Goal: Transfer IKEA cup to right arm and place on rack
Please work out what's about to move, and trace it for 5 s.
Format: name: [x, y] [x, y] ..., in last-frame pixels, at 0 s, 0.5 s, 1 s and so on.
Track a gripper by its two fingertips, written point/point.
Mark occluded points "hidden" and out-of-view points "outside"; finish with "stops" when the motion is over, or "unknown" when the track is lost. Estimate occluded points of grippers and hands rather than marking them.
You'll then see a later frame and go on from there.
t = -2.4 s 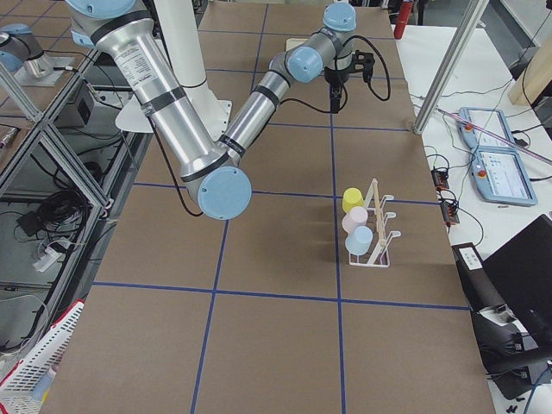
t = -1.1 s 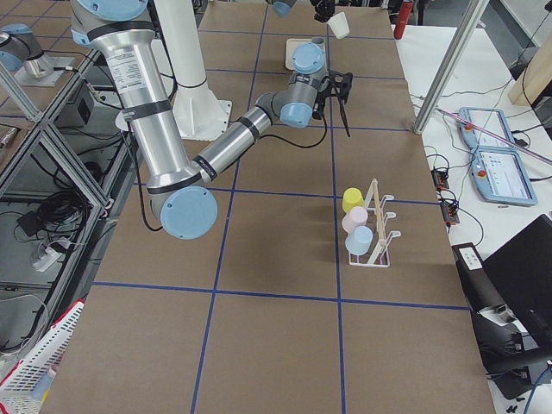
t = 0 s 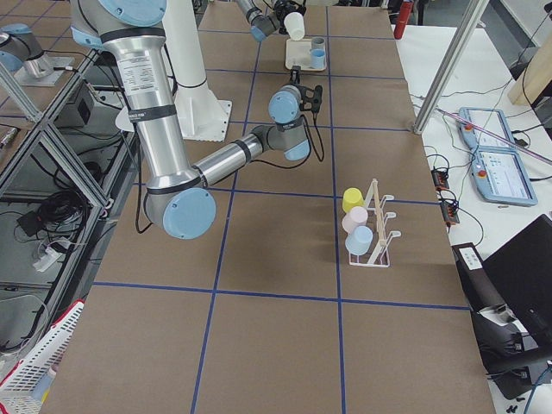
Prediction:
cream white cup: [295, 25] [282, 25] [274, 27] [271, 31] [271, 36] [268, 39] [265, 42] [262, 44] stops
robot's left gripper: [291, 33]/[291, 32] [277, 34]/[277, 34] [270, 34]/[270, 33] [266, 38]/[266, 38] [266, 43]/[266, 43] [264, 47]/[264, 47] [259, 51]/[259, 51] [257, 53]/[257, 53] stops
robot's right gripper: [298, 74]/[295, 99] [279, 57]/[276, 80] [272, 40]/[270, 63] [268, 35]/[266, 57] [267, 34]/[265, 57] [266, 37]/[265, 59] stops

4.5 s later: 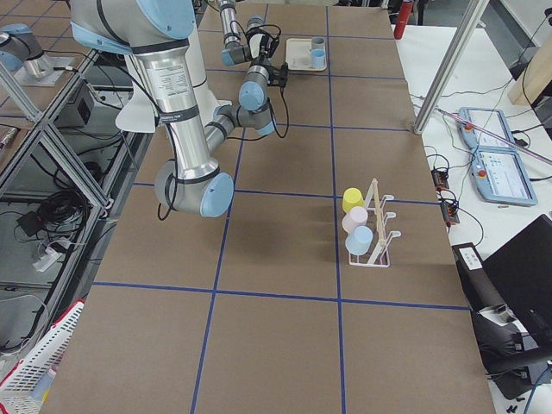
cream white cup: [260, 46] [260, 46] [260, 46] [260, 47] [260, 47] [260, 47] [261, 49] [265, 51] [279, 56] [294, 61] [309, 69]
robot's left gripper: [255, 55]/[255, 55] [255, 56]/[255, 55] [255, 56]/[255, 56] [255, 56]/[255, 56] [253, 58]/[257, 50] [251, 62]/[260, 42] [251, 63]/[261, 43] [257, 60]/[265, 40] [279, 57]/[285, 36] [292, 53]/[296, 34] [306, 47]/[308, 33]
robot's right gripper: [268, 39]/[266, 60] [266, 40]/[265, 61] [266, 41]/[265, 59] [266, 42]/[265, 59] [266, 45]/[266, 59] [266, 45]/[266, 59] [266, 45]/[265, 59] [269, 49]/[269, 63] [285, 58]/[285, 73] [309, 69]/[310, 85] [335, 73]/[335, 90]

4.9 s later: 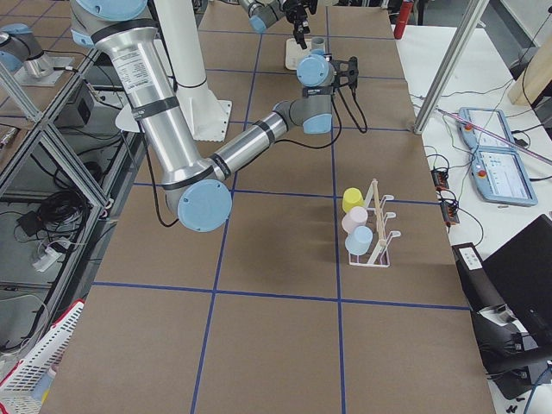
cream white cup: [306, 66] [328, 87] [349, 108] [370, 135] [390, 169] [411, 202] [411, 209] [409, 214] [407, 219] [405, 223] [402, 227]
robot's left gripper: [303, 48]/[306, 33] [320, 39]/[321, 31] [331, 25]/[333, 23] [340, 6]/[340, 9] outside/[334, 7] [330, 1]/[328, 10] stops
robot's right gripper: [332, 72]/[332, 89] [351, 81]/[352, 98] [366, 99]/[367, 116] [370, 137]/[376, 152] [384, 176]/[392, 190] [417, 189]/[426, 206] [416, 199]/[425, 216] [416, 202]/[425, 218] [414, 209]/[423, 224] [411, 211]/[419, 227] [408, 214]/[417, 229]

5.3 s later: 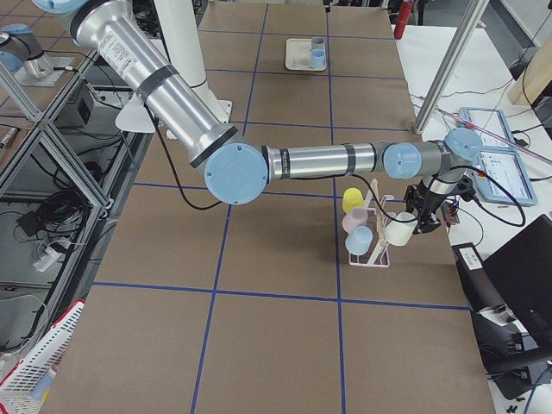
cream white cup: [400, 229] [398, 233] [395, 236] [393, 238] stops
robot's left gripper: [329, 2]/[326, 11] [329, 2]/[326, 11] [329, 1]/[326, 11] [329, 1]/[326, 11] [329, 1]/[326, 11] [329, 2]/[326, 11] [329, 1]/[326, 11] outside/[327, 9] [332, 1]/[329, 10] [334, 11]/[334, 19] [326, 23]/[326, 30]
robot's right gripper: [406, 217]/[414, 232] [403, 220]/[411, 235] [400, 224]/[408, 239] [398, 226]/[406, 241] [398, 224]/[407, 241] [404, 218]/[415, 238] [419, 193]/[433, 217] [412, 153]/[423, 178] [385, 126]/[391, 151] [362, 110]/[364, 135] [351, 105]/[352, 129]

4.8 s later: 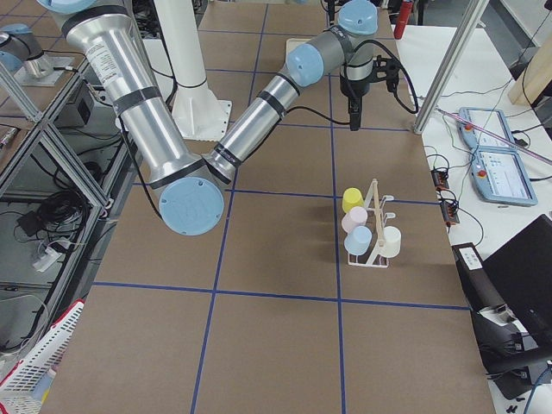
robot's left gripper: [330, 18]/[330, 26] [322, 27]/[323, 35] [320, 30]/[320, 38] [319, 32]/[319, 40] [318, 36]/[318, 41] [318, 39]/[318, 39] [317, 32]/[317, 32] [329, 18]/[329, 19] [342, 17]/[342, 17] [347, 29]/[348, 29] [343, 31]/[344, 31]
robot's right gripper: [354, 105]/[355, 129] [349, 106]/[350, 129] [349, 106]/[350, 129] [348, 106]/[349, 129] [348, 107]/[349, 130] [347, 108]/[348, 132] [347, 108]/[348, 131] [346, 106]/[348, 129] [347, 102]/[347, 125] [346, 103]/[344, 128] [349, 94]/[344, 122]

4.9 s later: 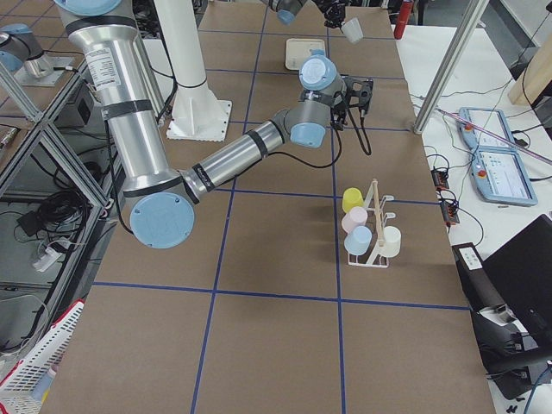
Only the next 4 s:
grey cup: [352, 30] [328, 27] [307, 25] [294, 27] [286, 29] [279, 32] [275, 36] [271, 40] [269, 43]
robot's left gripper: [345, 32]/[345, 32] [327, 29]/[327, 28] [302, 32]/[302, 32] [286, 36]/[287, 35] [278, 36]/[278, 35] [273, 40]/[274, 39] [268, 45]/[268, 44] [265, 48]/[265, 48] [264, 50]/[264, 49]
robot's right gripper: [350, 96]/[345, 123] [337, 78]/[331, 106] [310, 57]/[304, 83] [279, 42]/[274, 65] [271, 35]/[266, 57] [270, 38]/[266, 60] stops

